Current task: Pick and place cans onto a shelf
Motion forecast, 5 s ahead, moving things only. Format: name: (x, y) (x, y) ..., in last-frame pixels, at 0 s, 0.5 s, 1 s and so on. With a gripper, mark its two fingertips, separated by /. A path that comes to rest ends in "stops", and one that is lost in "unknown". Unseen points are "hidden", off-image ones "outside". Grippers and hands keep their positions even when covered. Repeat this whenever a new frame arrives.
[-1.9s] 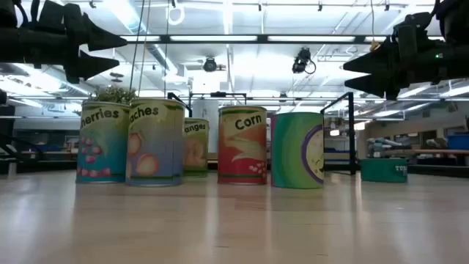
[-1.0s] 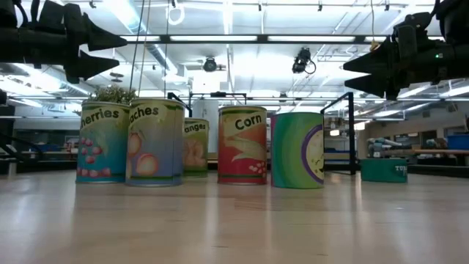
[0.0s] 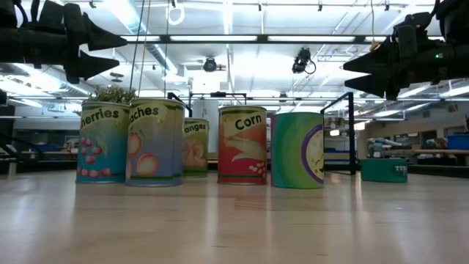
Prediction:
robot's left gripper: (119, 63)/(127, 43) (121, 22)/outside (124, 36)/(98, 1) (125, 32)/outside (127, 39)/(108, 7) (127, 41)/(113, 12) (128, 42)/(113, 13) (128, 43)/(114, 15) (128, 44)/(114, 16) (129, 49)/(115, 19) (130, 56)/(116, 24)
robot's right gripper: (341, 69)/(343, 85) (341, 26)/(334, 56) (302, 28)/(299, 56) (277, 42)/(276, 65) (265, 77)/(260, 91) (230, 81)/(230, 89) (187, 106)/(194, 110) (188, 115)/(196, 118) (187, 120)/(195, 121) (184, 117)/(193, 121) (179, 139)/(187, 139)

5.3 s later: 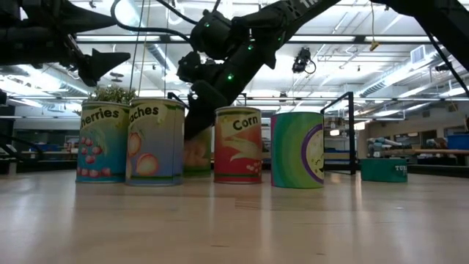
green oranges can: (195, 147) (201, 101) (202, 115) (203, 129) (203, 134) (204, 134) (204, 134) (204, 134) (204, 134) (204, 134) hidden
robot's left gripper: (130, 57)/(116, 24) (130, 57)/(116, 24) (130, 57)/(117, 24) (130, 57)/(118, 25) (130, 58)/(118, 25) (130, 58)/(118, 26) (130, 66)/(119, 35) (130, 88)/(130, 64) (120, 108)/(131, 95) (114, 134)/(131, 132) (154, 144)/(172, 141)
robot's right gripper: (179, 140)/(185, 139) (187, 93)/(194, 96) (196, 105)/(201, 106) (192, 125)/(197, 127) (193, 121)/(199, 123) (198, 116)/(204, 114) (193, 99)/(198, 101) (198, 89)/(197, 92) (208, 93)/(206, 99) (217, 97)/(216, 97) (221, 102)/(222, 104)

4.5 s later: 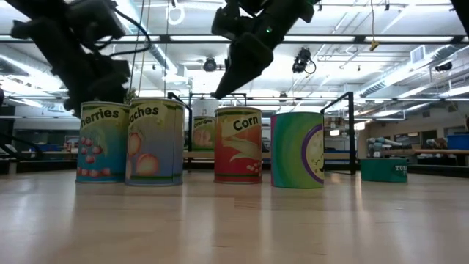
red pineapple can: hidden hidden (207, 147) (204, 147) (202, 147) (204, 147) (208, 146) (210, 137) (210, 122) (211, 108) (202, 120)
robot's left gripper: (114, 134)/(131, 132) (154, 144)/(172, 141) (167, 138)/(183, 132) (167, 137)/(184, 132) (165, 139)/(181, 134) (165, 134)/(183, 132) (172, 127)/(192, 125) (174, 104)/(190, 98) (184, 60)/(192, 53) (196, 52)/(192, 39) (170, 46)/(162, 28)
robot's right gripper: (217, 97)/(216, 97) (221, 102)/(222, 104) (226, 110)/(226, 108) (230, 133)/(226, 127) (237, 120)/(234, 113) (233, 130)/(225, 128) (218, 135)/(210, 133) (215, 128)/(211, 127) (205, 96)/(207, 99) (209, 96)/(213, 98) (200, 107)/(206, 108)

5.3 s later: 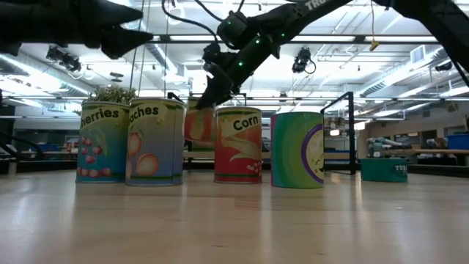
red pineapple can: (200, 120) (202, 127) (202, 130) (202, 131) (197, 131) (190, 131) stops
robot's left gripper: (154, 37)/(143, 16) (148, 32)/(136, 7) (148, 32)/(136, 7) (148, 32)/(136, 6) (148, 36)/(137, 12) (142, 76)/(149, 65) (134, 108)/(154, 101) (148, 133)/(164, 120) (155, 137)/(174, 121) (160, 132)/(177, 117) (157, 123)/(175, 110)
robot's right gripper: (196, 107)/(203, 108) (198, 115)/(205, 117) (199, 105)/(207, 106) (225, 114)/(231, 110) (219, 124)/(227, 118) (230, 96)/(236, 92) (233, 77)/(238, 76) (231, 75)/(235, 76) (230, 74)/(234, 74) (230, 74)/(234, 74) (229, 90)/(231, 90)

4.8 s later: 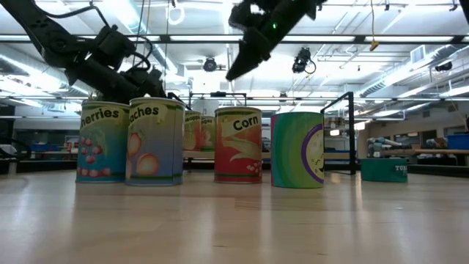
robot's left gripper: (161, 126)/(177, 111) (150, 122)/(171, 113) (150, 120)/(172, 115) (158, 125)/(179, 120) (155, 115)/(175, 113) (154, 116)/(174, 113) (160, 119)/(178, 116) (151, 109)/(169, 106) (158, 103)/(148, 81) (153, 92)/(138, 69) (83, 93)/(48, 71)
robot's right gripper: (226, 79)/(229, 80) (227, 88)/(230, 88) (225, 86)/(228, 86) (225, 86)/(228, 86) (228, 89)/(231, 89) (225, 86)/(229, 86) (226, 87)/(229, 87) (226, 85)/(228, 85) (251, 72)/(248, 71) (263, 69)/(260, 71) (267, 81)/(264, 81)

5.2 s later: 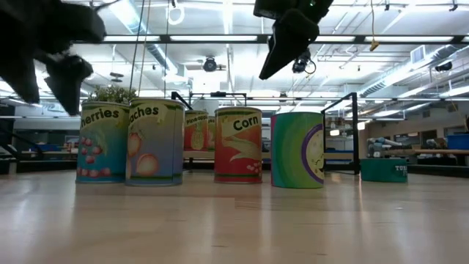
blue cherries can: (104, 142) (104, 142) (110, 142) (145, 137) (192, 113) (230, 104) (239, 93) (245, 89) (246, 89) (245, 93) (241, 96)
robot's left gripper: (74, 115)/(35, 105) (104, 144)/(70, 148) (115, 141)/(90, 143) (145, 137)/(134, 141) (188, 111)/(185, 111) (223, 100)/(225, 103) (233, 89)/(237, 92) (235, 87)/(240, 90) (237, 88)/(241, 90) (205, 65)/(211, 65) (191, 81)/(195, 78)
robot's right gripper: (263, 78)/(261, 79) (263, 77)/(260, 78) (259, 75)/(257, 76) (259, 77)/(255, 79) (242, 96)/(242, 99) (250, 84)/(248, 89) (240, 74)/(240, 80) (239, 73)/(238, 78) (239, 74)/(239, 78) (243, 78)/(243, 82) (229, 94)/(232, 98)

